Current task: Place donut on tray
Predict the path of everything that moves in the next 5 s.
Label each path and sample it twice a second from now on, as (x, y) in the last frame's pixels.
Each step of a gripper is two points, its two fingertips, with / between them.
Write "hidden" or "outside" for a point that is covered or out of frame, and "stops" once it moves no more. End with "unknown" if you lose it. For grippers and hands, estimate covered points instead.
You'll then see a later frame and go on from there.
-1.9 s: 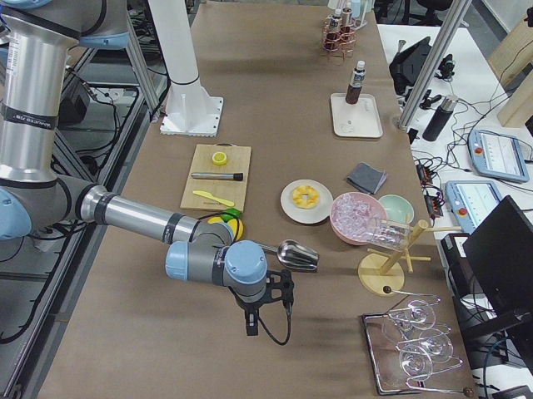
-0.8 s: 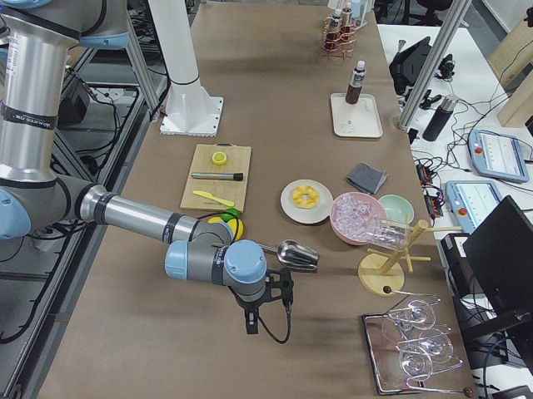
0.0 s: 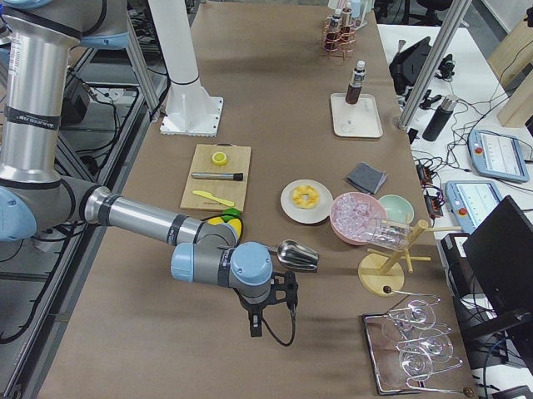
robot gripper: (256, 337)/(256, 331) (259, 336)/(259, 330) (260, 334)/(260, 328) (260, 332)/(260, 326) (262, 322)/(263, 316) (272, 286)/(272, 281) (281, 251)/(282, 246) (288, 227)/(289, 222) (288, 224)/(290, 219) stops

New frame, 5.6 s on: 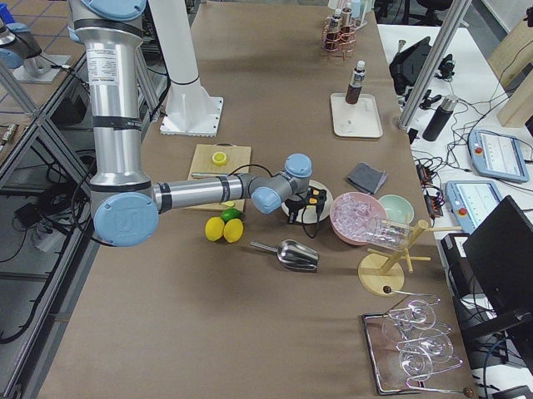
white plate: (306, 201) (315, 173) (324, 146) (337, 130) (351, 116) (355, 114) (357, 116) stops
yellow donut: (306, 196) (314, 169) (323, 141) (336, 126) (349, 113) (354, 111) (356, 113) stops
robot gripper: (291, 223)/(293, 217) (298, 193)/(300, 188) (305, 163)/(307, 158) (316, 144)/(318, 139) (327, 126)/(329, 122) (331, 121)/(334, 117) (333, 120)/(335, 116) (334, 120)/(337, 116) (332, 131)/(331, 126) (325, 155)/(321, 150) (306, 212)/(305, 207)

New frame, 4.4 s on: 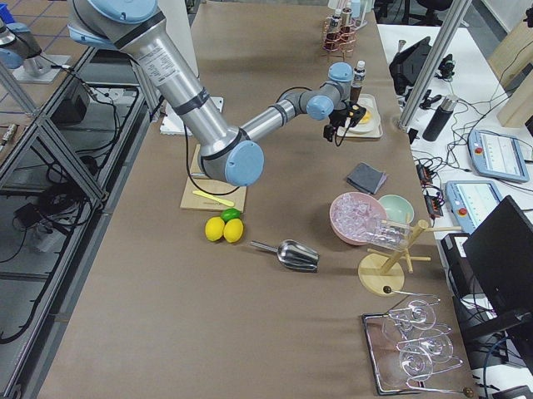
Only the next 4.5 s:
robot gripper: (330, 141)/(325, 136) (311, 198)/(309, 193) (293, 251)/(294, 246) (284, 282)/(285, 276) (276, 312)/(276, 306) stops

